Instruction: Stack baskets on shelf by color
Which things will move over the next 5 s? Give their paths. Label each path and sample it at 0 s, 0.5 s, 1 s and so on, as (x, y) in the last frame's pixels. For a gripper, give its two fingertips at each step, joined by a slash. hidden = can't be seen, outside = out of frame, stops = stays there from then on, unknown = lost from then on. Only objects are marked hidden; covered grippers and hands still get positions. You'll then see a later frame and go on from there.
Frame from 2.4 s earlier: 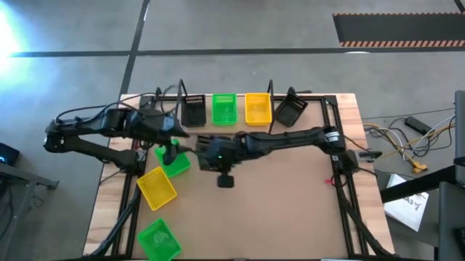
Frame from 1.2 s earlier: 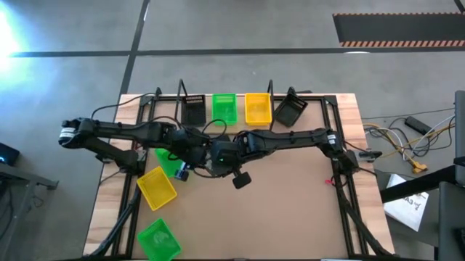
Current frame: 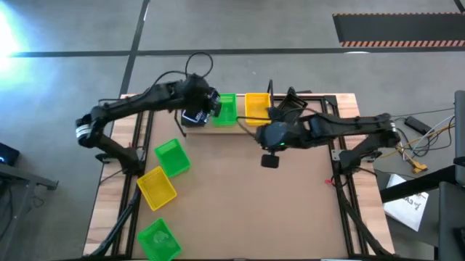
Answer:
robot's left gripper: (213, 104)/(213, 104) (210, 100)/(210, 100) (205, 101)/(205, 101) (208, 105)/(209, 105) (206, 103)/(209, 103) (206, 98)/(206, 98) (203, 101)/(203, 101) (203, 102)/(204, 102) (206, 102)/(211, 103) (215, 119)/(215, 120) (215, 140)/(215, 140)
robot's right gripper: (255, 138)/(256, 135) (272, 134)/(273, 132) (281, 134)/(281, 132) (287, 132)/(287, 130) (284, 132)/(285, 130) stops

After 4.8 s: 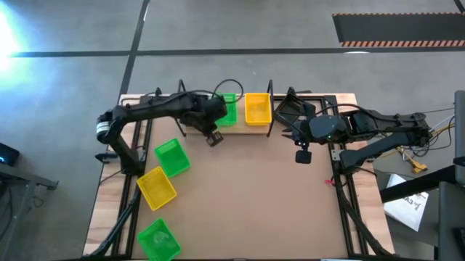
green plastic basket: (172, 158) (172, 158) (172, 158) (172, 158) (172, 158) (192, 161) (225, 140) (230, 104) (225, 106) (223, 110) (222, 112)
robot's left gripper: (212, 129)/(213, 129) (218, 150)/(218, 150) (189, 173)/(189, 173) (171, 174)/(177, 179) (174, 169)/(179, 175) (191, 178)/(191, 178) (231, 147)/(231, 147) (229, 117)/(229, 117) (224, 117)/(224, 117) (221, 121)/(222, 123) (222, 114)/(224, 122)
robot's right gripper: (282, 134)/(282, 132) (286, 131)/(287, 129) (284, 130)/(285, 127) (272, 136)/(273, 133) (270, 126)/(271, 124) (272, 118)/(272, 116) (277, 120)/(278, 118) (278, 132)/(278, 130) stops

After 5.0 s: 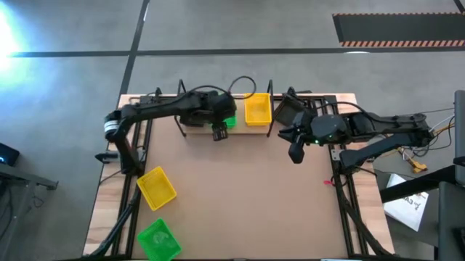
green plastic basket: (159, 241) (159, 241) (159, 241) (159, 241) (159, 242) (159, 242) (160, 242) (166, 240) (172, 237) (192, 208) (216, 172)
robot's left gripper: (222, 114)/(224, 122) (215, 130)/(219, 139) (190, 175)/(193, 184) (170, 238)/(173, 246) outside outside (184, 234)/(190, 239) (187, 239)/(194, 244) (187, 235)/(196, 237) (196, 236)/(196, 236) (223, 203)/(223, 203)
robot's right gripper: (278, 134)/(279, 132) (287, 137)/(288, 136) (283, 133)/(286, 129) (281, 133)/(285, 128) (282, 133)/(284, 128) (282, 133)/(284, 129) (282, 133)/(284, 129) (282, 133)/(284, 129) (282, 133)/(284, 129) (282, 133)/(284, 129) (282, 137)/(283, 134)

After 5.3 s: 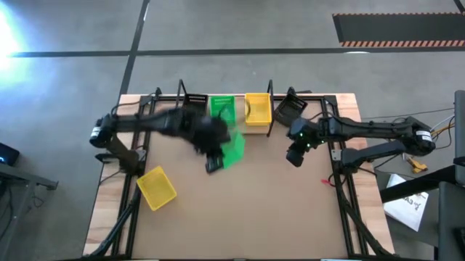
green plastic basket: (230, 150) (225, 104) (224, 107) (224, 113) stops
robot's left gripper: (224, 155)/(224, 155) (218, 114)/(218, 114) (218, 117)/(218, 117) (222, 121)/(222, 122) (227, 123)/(230, 129) (222, 121)/(225, 128) (224, 116)/(226, 123) (227, 120)/(231, 127) (228, 147)/(232, 154) (226, 156)/(230, 164) (224, 158)/(228, 165)
robot's right gripper: (287, 150)/(288, 148) (287, 158)/(288, 156) (284, 159)/(285, 157) (283, 158)/(285, 157) (283, 158)/(285, 156) (283, 158)/(285, 156) (283, 158)/(285, 156) (295, 144)/(297, 142) (287, 128)/(289, 124) (284, 126)/(287, 119) (289, 122)/(290, 121)

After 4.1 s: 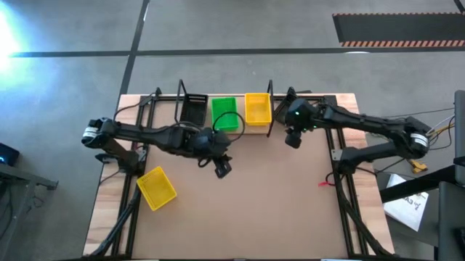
black plastic basket: (291, 110) (291, 110) (284, 121) (266, 149) (249, 177) (229, 179) (210, 181) (206, 181) (205, 180) (206, 170) (212, 122)
robot's left gripper: (228, 150)/(232, 157) (225, 158)/(229, 165) (223, 156)/(227, 163) (219, 138)/(223, 146) (215, 137)/(218, 145) (188, 147)/(191, 154) (193, 174)/(195, 181) (209, 193)/(212, 201) (213, 195)/(216, 199) (212, 194)/(212, 194) (215, 142)/(215, 142)
robot's right gripper: (285, 129)/(287, 123) (285, 125)/(287, 118) (293, 123)/(293, 123) (288, 154)/(288, 154) (257, 193)/(257, 193) (218, 197)/(218, 195) (235, 173)/(235, 166) (274, 163)/(274, 160) (293, 160)/(293, 157) (291, 159)/(292, 156) (279, 160)/(280, 158)

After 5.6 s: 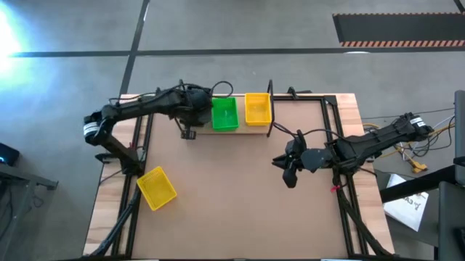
black plastic basket: (198, 105) (199, 109) stops
robot's left gripper: (197, 118)/(197, 118) (195, 122)/(195, 122) (201, 123)/(201, 123) (204, 119)/(203, 127) (229, 125)/(228, 132) (231, 124)/(231, 131) (232, 118)/(232, 125) (242, 114)/(243, 121) (254, 119)/(255, 123) (252, 120)/(253, 124) (250, 122)/(250, 122)

